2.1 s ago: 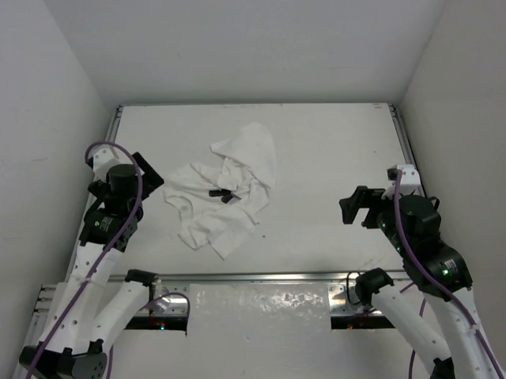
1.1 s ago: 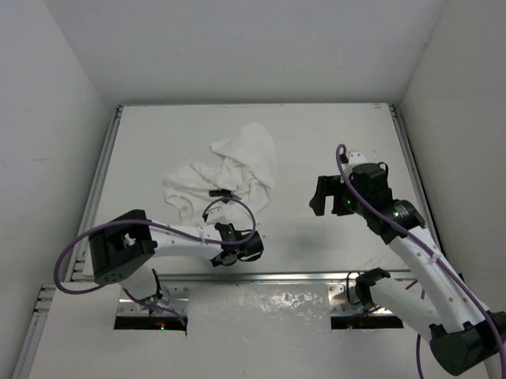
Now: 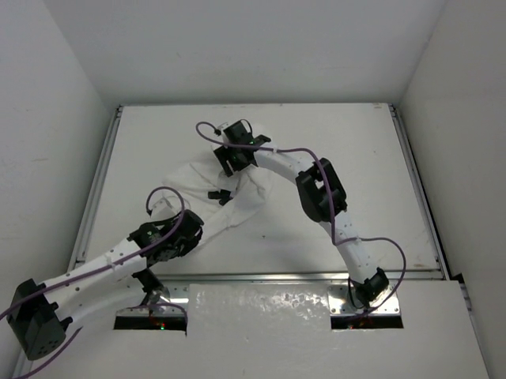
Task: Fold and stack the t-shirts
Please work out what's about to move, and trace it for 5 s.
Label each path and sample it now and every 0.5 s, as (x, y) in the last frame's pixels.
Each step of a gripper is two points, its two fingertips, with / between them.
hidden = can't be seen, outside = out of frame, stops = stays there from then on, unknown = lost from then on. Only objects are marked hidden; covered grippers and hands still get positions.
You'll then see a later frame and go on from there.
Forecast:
white t-shirt with robot arm print: (223, 188) (228, 189) (261, 189) (262, 189) (257, 179) (268, 178) (248, 212) (238, 222) (235, 224) (235, 223) (230, 183)
robot's left gripper: (195, 241)/(195, 241) (200, 241)/(200, 241) (206, 220)/(206, 220) (208, 223)/(208, 223) (210, 203)/(210, 203) (176, 134)/(176, 134) (173, 90)/(173, 90) (219, 119)/(219, 119) (181, 130)/(181, 130) (181, 140)/(181, 140) (163, 98)/(163, 98)
robot's right gripper: (227, 170)/(241, 162) (258, 163)/(258, 163) (302, 178)/(319, 179) (298, 186)/(306, 186) (309, 182)/(309, 182) (354, 150)/(354, 150) (344, 137)/(344, 137) (289, 180)/(304, 178) (266, 207)/(278, 204) (274, 211)/(274, 211) (312, 145)/(312, 145)

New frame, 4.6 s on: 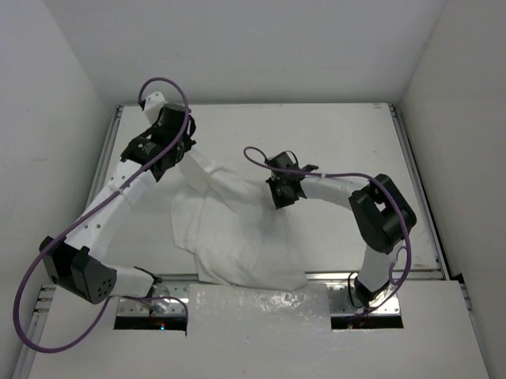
white t-shirt with robot arm print: (236, 223) (228, 171) (224, 198) (252, 185) (254, 168) stops
robot's left gripper: (180, 139)/(180, 139) (150, 99)/(150, 99) (127, 102)/(127, 102) (209, 74)/(209, 74) (196, 74)/(219, 65) (173, 176)/(196, 157) (173, 246)/(197, 231) (177, 228)/(197, 215) (188, 213)/(188, 213) (195, 191)/(195, 191) (195, 142)/(195, 142)
robot's right gripper: (277, 206)/(277, 206) (326, 148)/(326, 148) (347, 168)/(347, 168) (326, 125)/(326, 125) (298, 108)/(321, 107) (318, 163)/(345, 167) (321, 192)/(346, 197) (318, 202)/(342, 207) (318, 201)/(342, 207) (325, 210)/(325, 210) (337, 185)/(337, 185)

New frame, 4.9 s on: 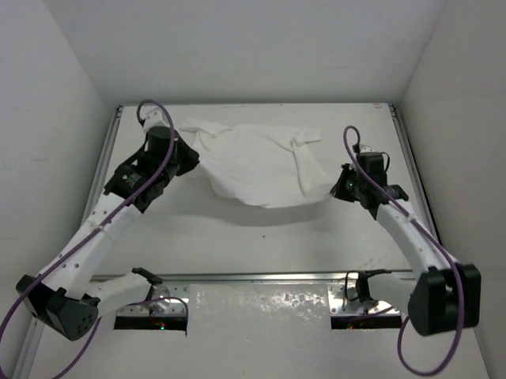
white t-shirt with robot arm print: (255, 164) (235, 181) (174, 205) (199, 219) (210, 196) (214, 188) (214, 188) (214, 188) (215, 188) (221, 193) (213, 207)
robot's left gripper: (196, 154)/(196, 154) (202, 142)/(202, 142) (156, 119)/(156, 119) (206, 103)/(206, 103) (202, 107)/(202, 107) (198, 106)/(198, 106) (193, 105)/(193, 105) (192, 106)/(192, 106) (191, 108)/(191, 108) (166, 110)/(166, 110) (96, 118)/(96, 118)
robot's right gripper: (332, 190)/(332, 190) (349, 174)/(349, 174) (389, 137)/(391, 137) (271, 256)/(285, 245) (239, 247)/(253, 234) (224, 235)/(237, 229) (230, 237)/(240, 233) (223, 239)/(234, 235) (228, 240)/(228, 240) (282, 205)/(282, 205) (365, 182)/(365, 182)

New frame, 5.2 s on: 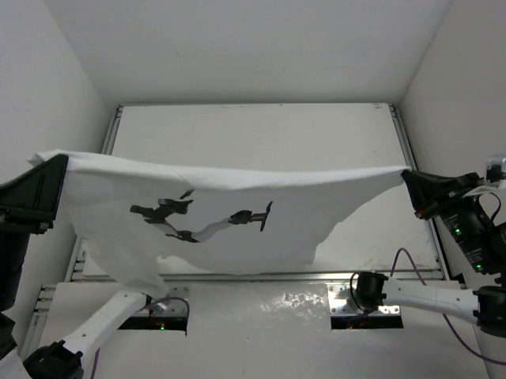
white t-shirt with robot arm print: (206, 214) (241, 218) (254, 205) (251, 186) (248, 176) stops
robot's left gripper: (75, 140)/(75, 140) (167, 133)/(167, 133) (170, 126)/(170, 126) (200, 105)/(200, 105) (173, 104)/(188, 86) (173, 196)/(191, 174) (174, 237)/(187, 226) (184, 244)/(201, 235) (189, 236)/(193, 234) (193, 228)/(193, 228) (158, 208)/(158, 208)
robot's right gripper: (400, 168)/(400, 168) (344, 144)/(344, 144) (355, 153)/(355, 153) (321, 119)/(321, 119) (322, 100)/(345, 101) (307, 168)/(332, 170) (313, 202)/(338, 206) (311, 205)/(336, 208) (309, 206)/(333, 209) (302, 210)/(324, 212) (300, 205)/(323, 209)

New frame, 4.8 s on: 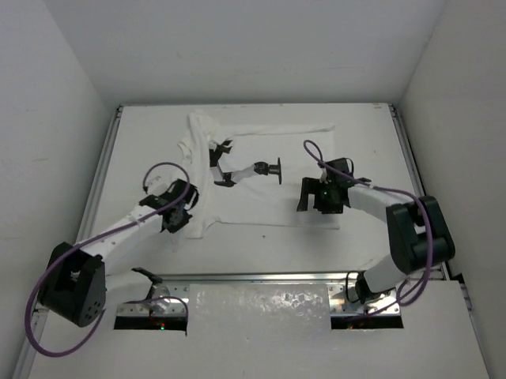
robot's left gripper: (180, 223)/(180, 223) (156, 209)/(156, 209) (167, 215)/(167, 215) (179, 208)/(179, 208) (183, 203)/(186, 199) (184, 205)/(199, 192) (187, 225)/(200, 217) (198, 211)/(198, 211) (199, 222)/(199, 222) (201, 238)/(201, 238) (198, 239)/(198, 239)
robot's right gripper: (298, 209)/(321, 212) (321, 204)/(344, 214) (312, 203)/(337, 208) (320, 221)/(345, 226) (319, 224)/(345, 229) (319, 218)/(344, 222) (317, 217)/(342, 221) (315, 216)/(340, 220) (308, 222)/(332, 226) (323, 224)/(348, 228) (334, 235)/(338, 236)

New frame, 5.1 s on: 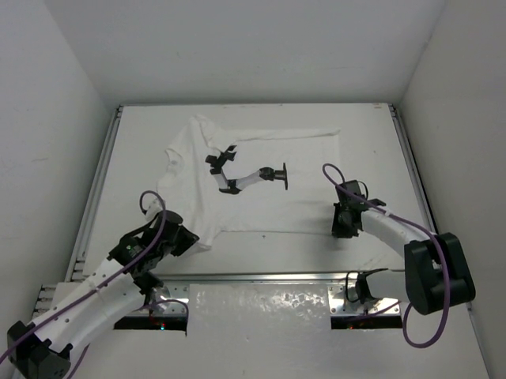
white t-shirt with robot arm print: (247, 182) (247, 181) (247, 181) (248, 178) (251, 171) (251, 166) (251, 165) (251, 164) (252, 165) (256, 169) (256, 183)
robot's left gripper: (198, 238)/(198, 238) (194, 227)/(194, 227) (195, 223)/(195, 223) (191, 217)/(191, 217) (190, 179)/(190, 179) (202, 153)/(202, 153) (187, 157)/(207, 150) (162, 217)/(178, 202) (175, 192)/(176, 191) (165, 194)/(165, 194) (152, 227)/(170, 209)
robot's right gripper: (335, 235)/(336, 235) (335, 227)/(335, 227) (338, 228)/(347, 230) (341, 223)/(341, 223) (337, 190)/(337, 190) (331, 176)/(331, 176) (327, 166)/(332, 167) (319, 177)/(344, 181) (326, 190)/(339, 193) (347, 194)/(347, 194) (347, 202)/(364, 207)

